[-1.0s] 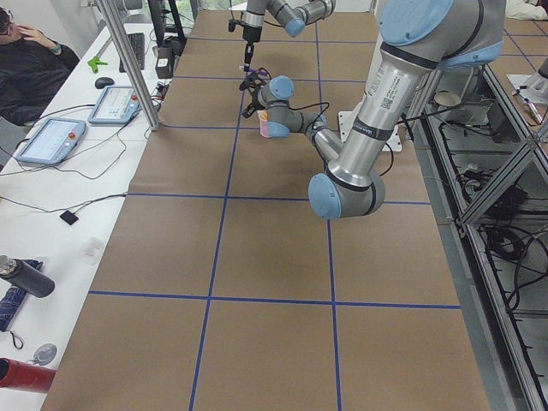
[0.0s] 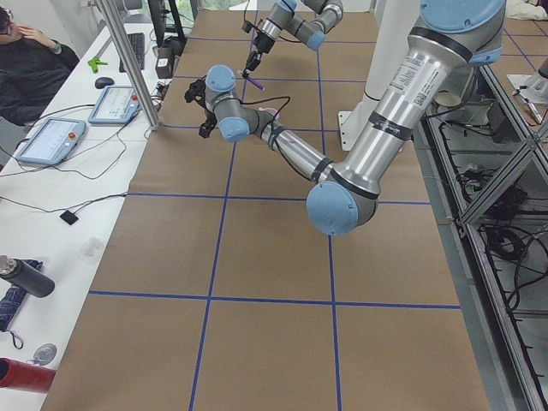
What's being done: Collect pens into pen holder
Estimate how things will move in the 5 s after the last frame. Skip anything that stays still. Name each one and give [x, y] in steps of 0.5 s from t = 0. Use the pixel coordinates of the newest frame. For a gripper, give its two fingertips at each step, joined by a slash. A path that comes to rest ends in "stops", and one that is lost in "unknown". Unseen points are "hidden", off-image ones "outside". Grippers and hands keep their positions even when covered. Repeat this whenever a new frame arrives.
purple pen: [253, 82] [255, 88] [259, 97] [264, 106] [266, 109] [267, 113] [268, 121] stops
robot's left gripper: [205, 139]/[219, 122] [195, 153]/[211, 136] [194, 163]/[209, 146] [195, 169]/[210, 152] [195, 169]/[210, 153] [195, 170]/[211, 153] [195, 169]/[210, 152] [185, 172]/[202, 155] [185, 175]/[201, 159] [175, 203]/[191, 183] [174, 241]/[192, 217]
robot's right gripper: [242, 78]/[242, 77] [246, 86]/[245, 85] [250, 95]/[249, 94] [253, 100]/[252, 99] [255, 104]/[254, 102] [257, 106]/[255, 104] [259, 104]/[255, 99] [258, 87]/[253, 80] [248, 52]/[248, 46] [245, 26]/[247, 19] [252, 10]/[251, 3]

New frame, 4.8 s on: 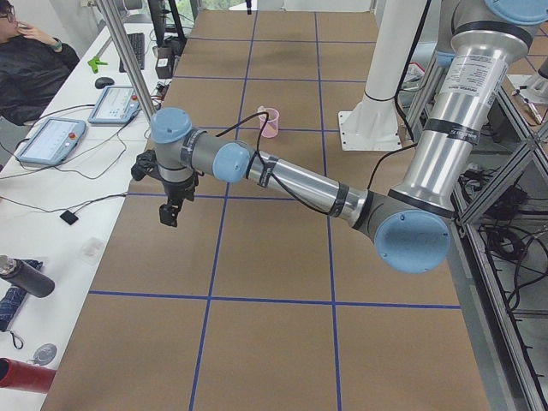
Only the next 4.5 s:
robot's left gripper: [174, 222]/[190, 199] [182, 271]/[201, 245] [211, 308]/[228, 279] [223, 293]/[233, 263] stops
robot's right gripper: [248, 15]/[247, 8] [258, 8]/[257, 1] [265, 8]/[264, 1] [266, 6]/outside [266, 4]/outside [268, 4]/outside [273, 6]/outside stops

